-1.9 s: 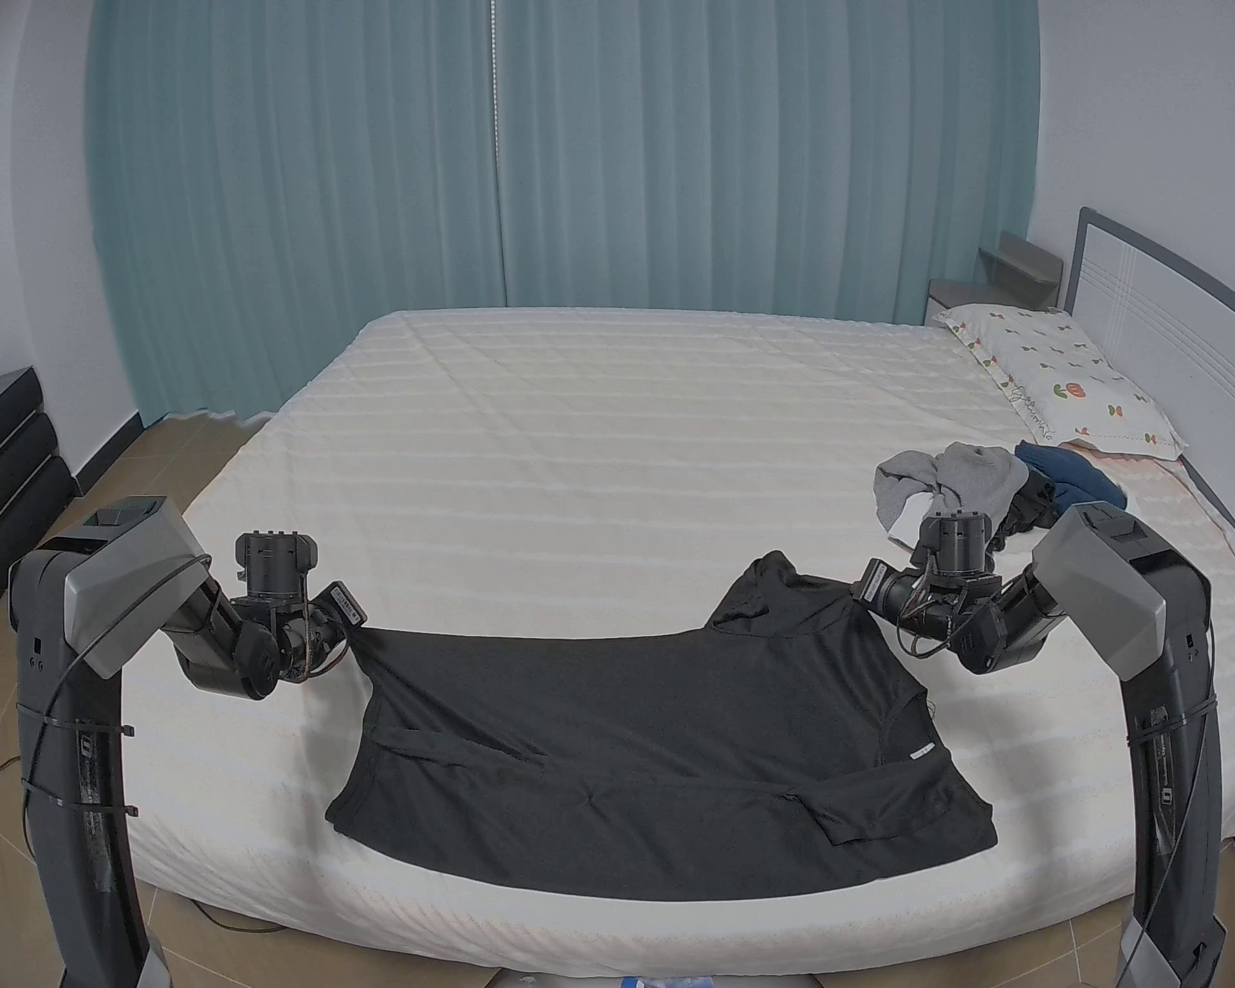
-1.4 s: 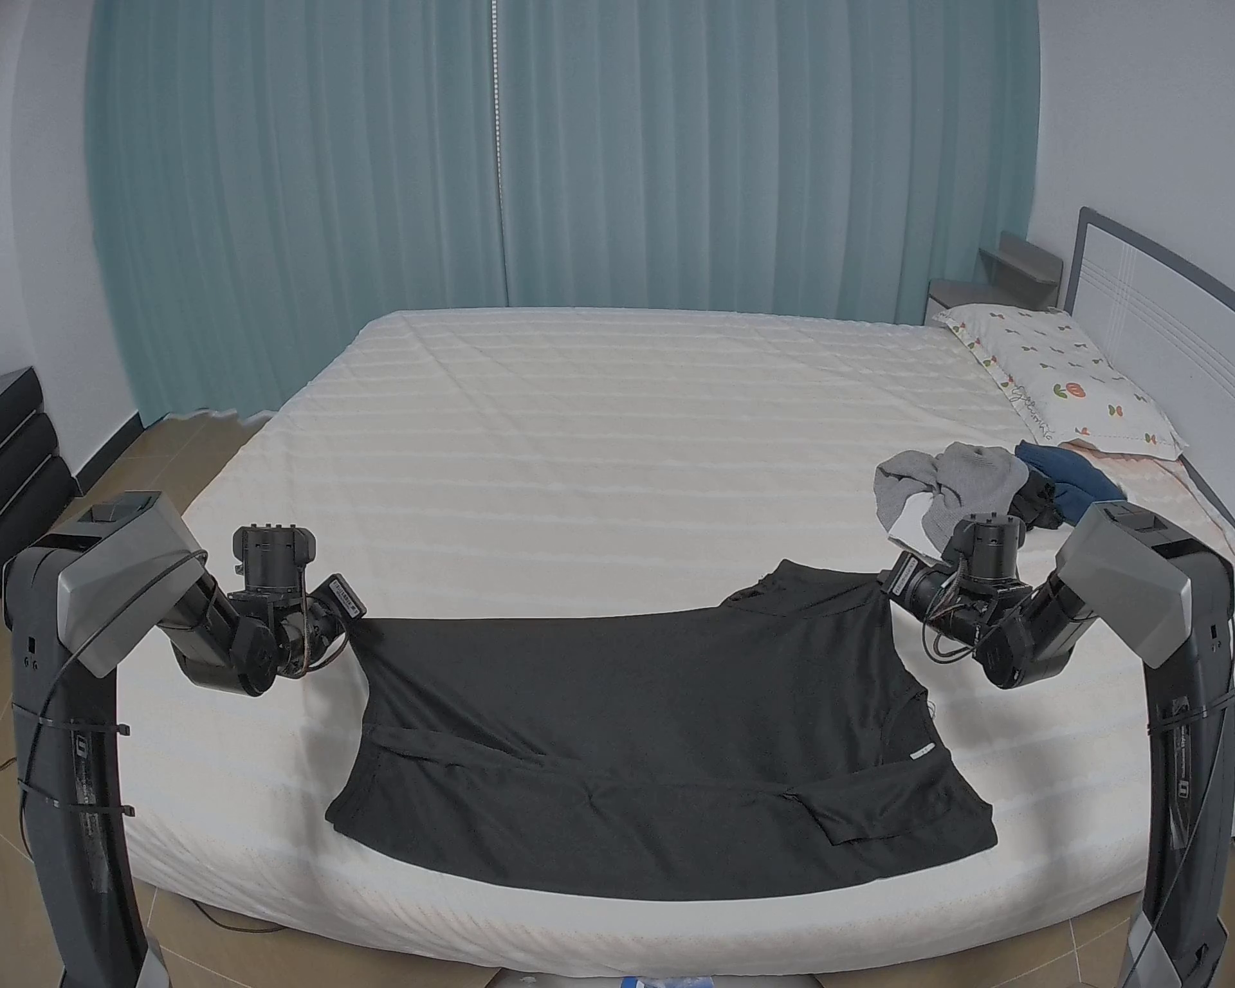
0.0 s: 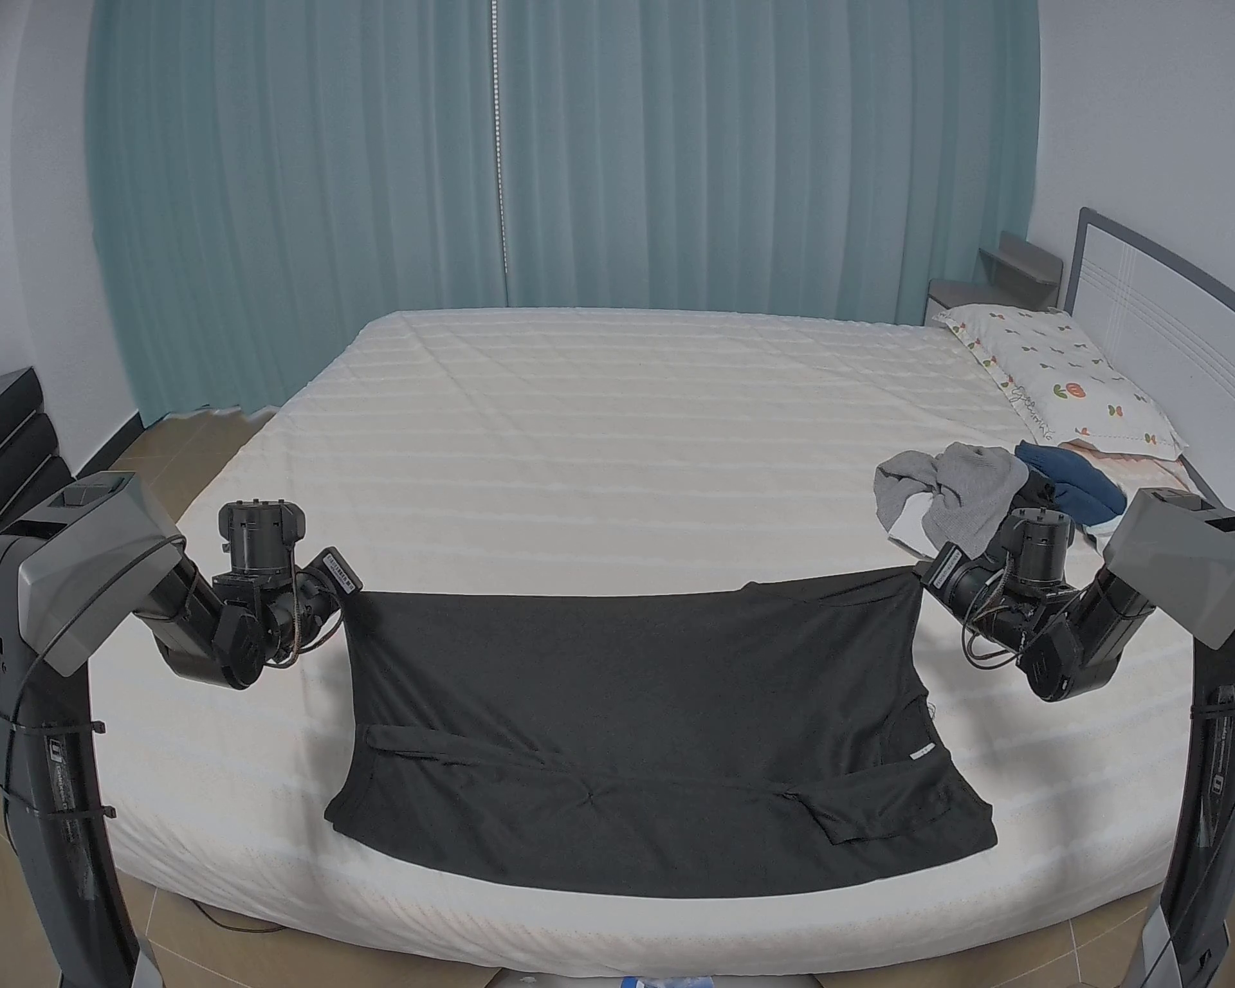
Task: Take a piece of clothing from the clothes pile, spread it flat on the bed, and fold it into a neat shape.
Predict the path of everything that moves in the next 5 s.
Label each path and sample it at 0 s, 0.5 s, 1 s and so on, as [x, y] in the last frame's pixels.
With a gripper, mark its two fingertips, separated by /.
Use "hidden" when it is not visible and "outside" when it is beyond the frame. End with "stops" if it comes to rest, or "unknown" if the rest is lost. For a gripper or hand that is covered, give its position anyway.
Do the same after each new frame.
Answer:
black T-shirt: [654, 731] [656, 737] [661, 755] [666, 773] [668, 784] [669, 788] [670, 789] [670, 789] [670, 789] [670, 776] [668, 748]
robot's left gripper: [336, 587]/[340, 584] [342, 598]/[345, 595] [340, 627]/[344, 625] [337, 666]/[341, 666] [326, 702]/[331, 703] [319, 736]/[332, 738] [279, 718]/[356, 732] [291, 712]/[363, 709] [334, 707]/[405, 678] [344, 753]/[408, 707] [354, 733]/[414, 677]
robot's right gripper: [925, 560]/[928, 562] [929, 577]/[931, 579] [931, 618]/[933, 620] [939, 665]/[942, 667] [950, 692]/[953, 693] [949, 736]/[955, 737] [929, 690]/[980, 711] [939, 643]/[969, 695] [928, 651]/[951, 710] [941, 656]/[965, 718] [944, 660]/[964, 726]

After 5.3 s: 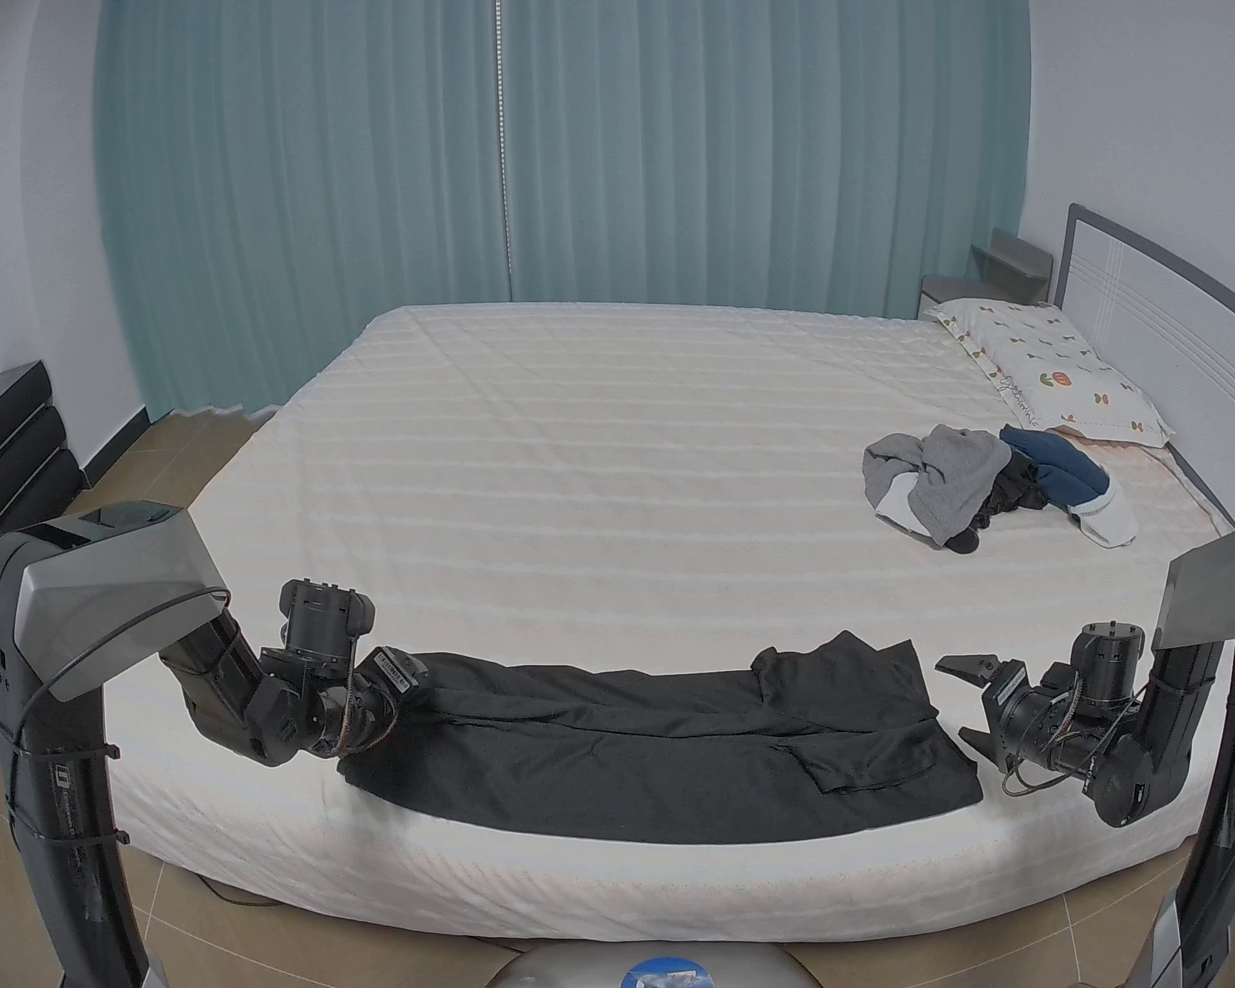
robot's left gripper: [369, 723]/[419, 673] [368, 677]/[371, 674] [353, 626]/[356, 622] stops
robot's right gripper: [943, 657]/[964, 723] [925, 648]/[959, 712] [903, 630]/[941, 697] [863, 624]/[900, 692] [828, 649]/[870, 712] [843, 665]/[885, 729] [860, 659]/[901, 724] [894, 641]/[948, 687] [892, 669]/[950, 704] [890, 688]/[910, 698] [914, 657]/[917, 659]

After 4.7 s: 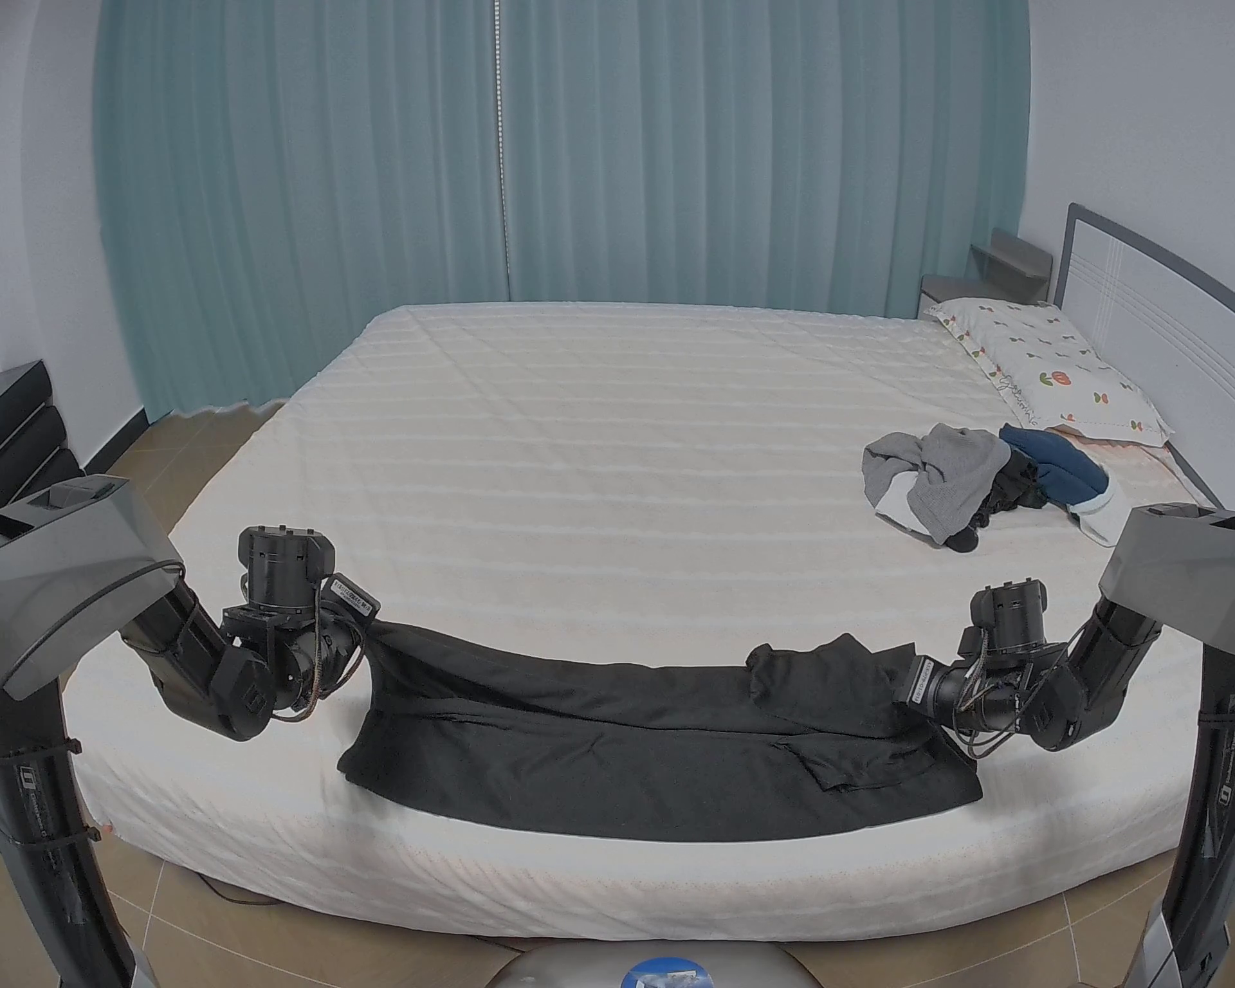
black T-shirt: [658, 737] [656, 733] [650, 695] [655, 692] [663, 718] [665, 734] stops
robot's left gripper: [357, 623]/[360, 619] [356, 613]/[359, 609] [355, 546]/[358, 542] [349, 558]/[352, 554] [352, 610]/[355, 607] [358, 671]/[362, 669] [333, 717]/[389, 685] [311, 675]/[374, 626] [345, 641]/[401, 587] [365, 662]/[416, 616] [379, 638]/[382, 635]
robot's right gripper: [901, 686]/[904, 688] [922, 620]/[924, 623] [930, 547]/[932, 550] [926, 534]/[928, 537] [932, 579]/[935, 582] [929, 677]/[932, 679] [909, 688]/[947, 705] [912, 632]/[959, 678] [913, 624]/[942, 682] [914, 653]/[941, 709] [913, 659]/[940, 715]

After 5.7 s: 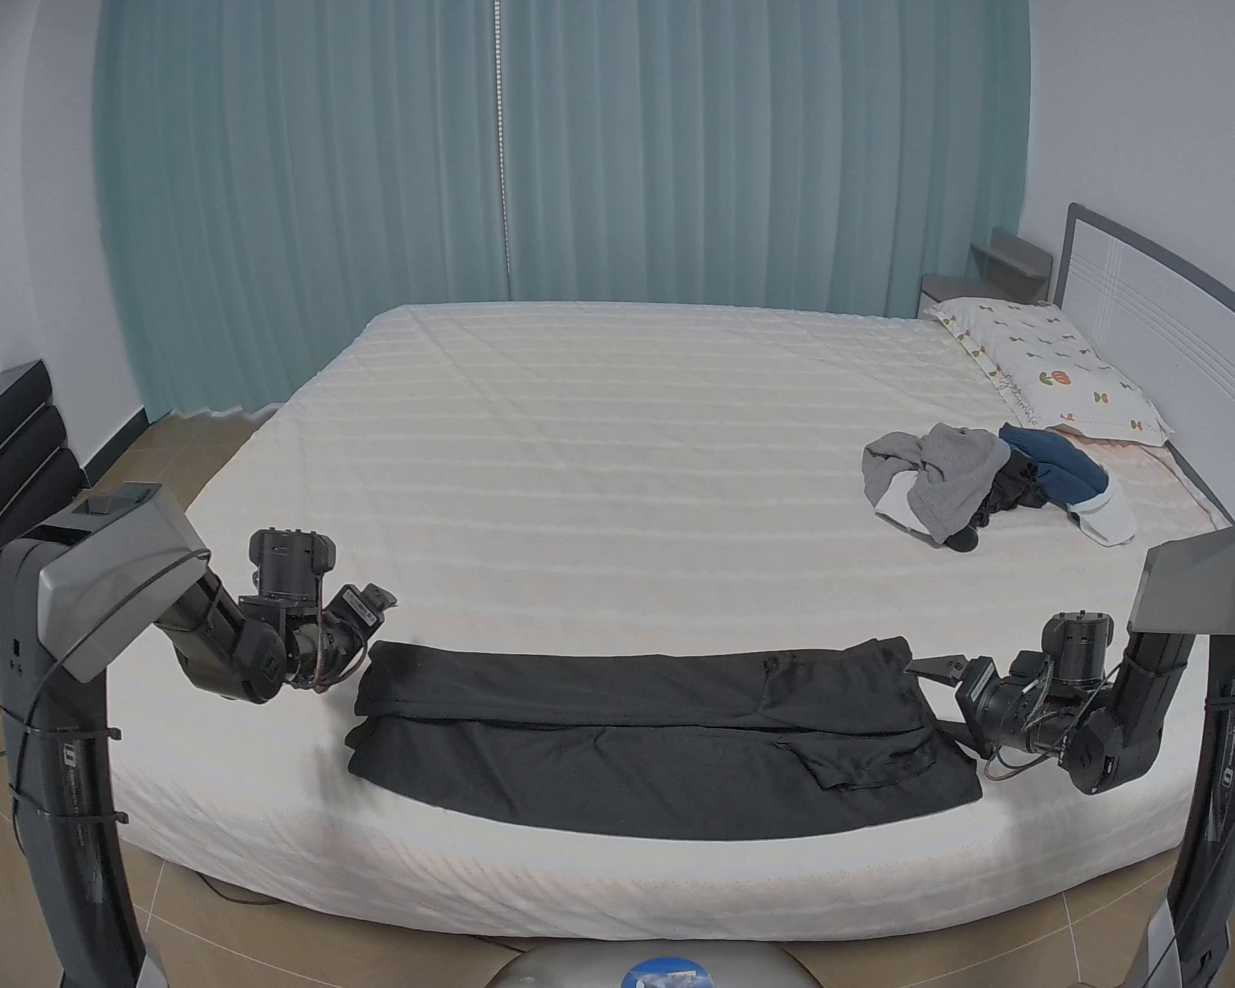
black T-shirt: [664, 737] [662, 718] stops
robot's left gripper: [342, 662]/[392, 603] [332, 692]/[385, 632] [339, 745]/[395, 691] [362, 738]/[393, 710] [350, 741]/[354, 739] [348, 753]/[351, 750] [314, 764]/[377, 716] [321, 742]/[372, 683] stops
robot's right gripper: [912, 660]/[940, 715] [912, 660]/[940, 716] [912, 660]/[940, 716] [912, 660]/[940, 715] [912, 660]/[940, 715] [912, 660]/[940, 715] [925, 635]/[948, 697] [901, 590]/[925, 651] [851, 591]/[894, 638] [841, 598]/[887, 640] [849, 606]/[886, 634]

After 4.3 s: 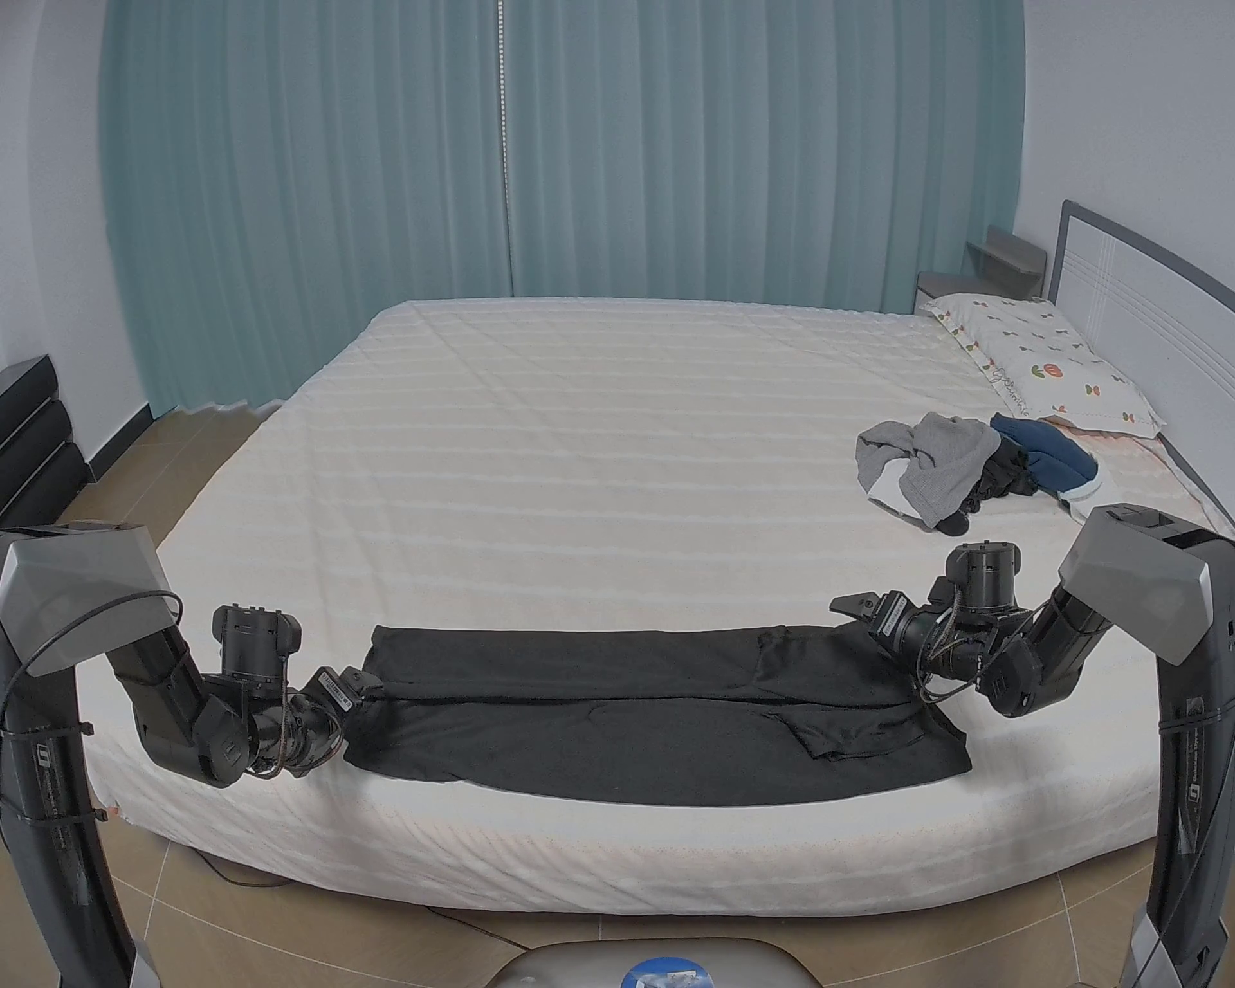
robot's right gripper: [839, 596]/[884, 639] [844, 595]/[891, 634] [880, 622]/[882, 624] [879, 618]/[890, 627] [814, 576]/[873, 611] [751, 589]/[822, 610] [778, 605]/[782, 606] [747, 593]/[788, 604] [795, 600]/[861, 638] [867, 678]/[916, 740] [844, 701]/[886, 766]

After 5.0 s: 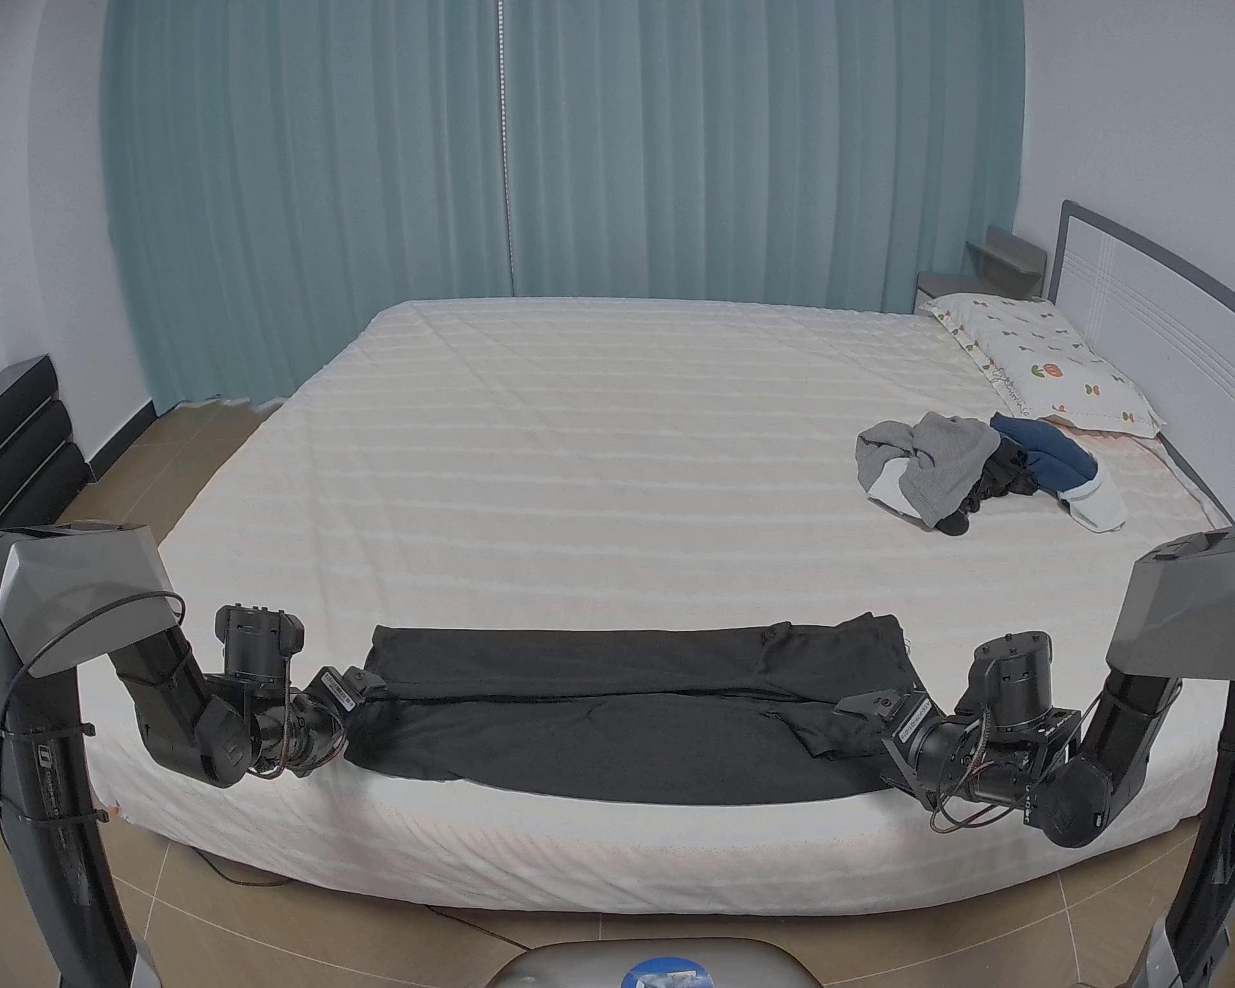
black T-shirt: [658, 710] [656, 684] stops
robot's right gripper: [844, 701]/[886, 766] [848, 677]/[885, 741] [854, 641]/[889, 707] [838, 656]/[876, 717] [839, 660]/[878, 719] [864, 692]/[866, 695] [871, 698]/[873, 701] [871, 712]/[878, 721] [858, 650]/[898, 712] [848, 655]/[888, 714] [896, 623]/[929, 686]

